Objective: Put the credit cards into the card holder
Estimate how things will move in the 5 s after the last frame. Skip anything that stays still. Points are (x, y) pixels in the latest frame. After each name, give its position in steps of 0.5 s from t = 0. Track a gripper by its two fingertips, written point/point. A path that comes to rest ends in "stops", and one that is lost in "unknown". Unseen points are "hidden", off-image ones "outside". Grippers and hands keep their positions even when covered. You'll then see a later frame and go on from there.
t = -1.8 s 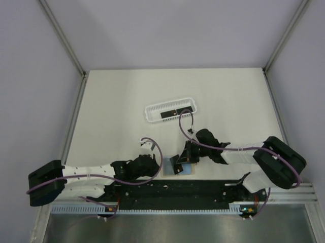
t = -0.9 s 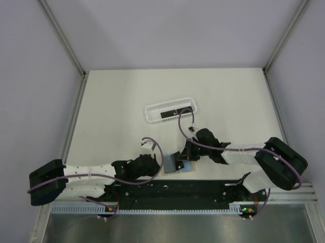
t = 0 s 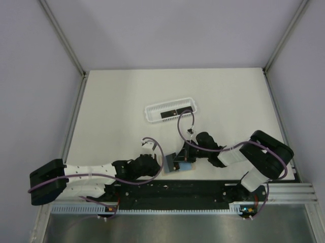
black credit card: (173, 162) (176, 163) (178, 163) (179, 163) (179, 163) (178, 164) (177, 165) (176, 165) (176, 165) (179, 164) (184, 162)
beige card holder with blue sleeves: (178, 162) (181, 162) (183, 163) (185, 163) (185, 163) (185, 164) (185, 164) (185, 164) (185, 164) (187, 161) (189, 161)
robot's left gripper: (160, 167)/(160, 167) (160, 167)/(160, 167) (160, 167)/(160, 167) (161, 167)/(161, 167) (162, 167)/(162, 167) (165, 166)/(165, 166) (166, 166)/(166, 166) (165, 166)/(165, 166) (165, 166)/(165, 166) (169, 166)/(169, 166) (174, 159)/(174, 159)
robot's right gripper: (174, 160)/(174, 160) (172, 161)/(178, 160) (174, 162)/(181, 161) (177, 160)/(186, 157) (185, 156)/(185, 156) (185, 159)/(185, 159) (180, 163)/(180, 163) (187, 153)/(195, 151) (200, 157)/(203, 156) (200, 152)/(200, 152) (189, 155)/(189, 155)

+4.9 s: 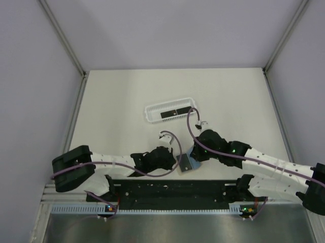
beige card holder with blue sleeves: (190, 160) (186, 163) (185, 163) (184, 162) (182, 162) (182, 162) (182, 163) (183, 163) (183, 163) (196, 146) (187, 153)
robot's left gripper: (175, 161)/(175, 161) (157, 149)/(157, 149) (152, 151)/(152, 151) (158, 148)/(158, 148) (167, 148)/(167, 148) (177, 159)/(177, 159) (174, 164)/(174, 164) (175, 164)/(175, 164) (175, 164)/(175, 164) (167, 156)/(168, 156) (161, 157)/(162, 157)
robot's right gripper: (191, 155)/(191, 155) (174, 162)/(174, 162) (165, 161)/(170, 160) (185, 151)/(185, 151) (183, 160)/(183, 160) (182, 160)/(182, 160) (184, 153)/(189, 152) (187, 162)/(194, 161) (186, 163)/(186, 163) (197, 143)/(198, 143) (189, 153)/(194, 152)

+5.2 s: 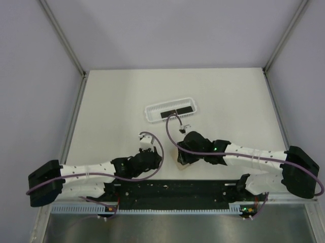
robot's left gripper: (160, 157)/(161, 157) (164, 155)/(164, 155) (180, 154)/(180, 154) (178, 155)/(178, 155) (180, 158)/(180, 158) stops
robot's right gripper: (179, 160)/(185, 157) (195, 145)/(200, 145) (201, 145)/(204, 145) (197, 147)/(198, 147) (190, 148)/(190, 148) (187, 151)/(188, 151) (194, 148)/(197, 149) (192, 151)/(193, 151) (186, 152)/(187, 152) (184, 155)/(185, 155) (184, 154)/(185, 154)

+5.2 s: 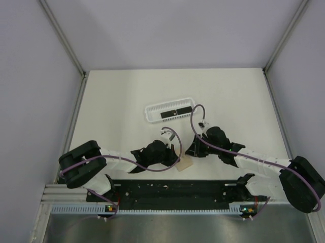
robot's right gripper: (186, 152)/(187, 152) (186, 154)/(188, 154) (186, 154)/(187, 154) (185, 155)/(186, 155) (184, 156)/(185, 156) (183, 156)/(184, 156) (181, 155)/(182, 155) (179, 154)/(180, 154) stops

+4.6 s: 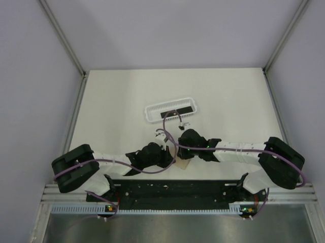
robot's right gripper: (178, 155)/(179, 155) (179, 155)/(179, 155) (174, 154)/(174, 154) (172, 154)/(173, 154) (182, 167)/(184, 167) (193, 158)/(196, 158) (186, 152)/(188, 151) (182, 155)/(184, 154) (180, 152)/(182, 151) stops

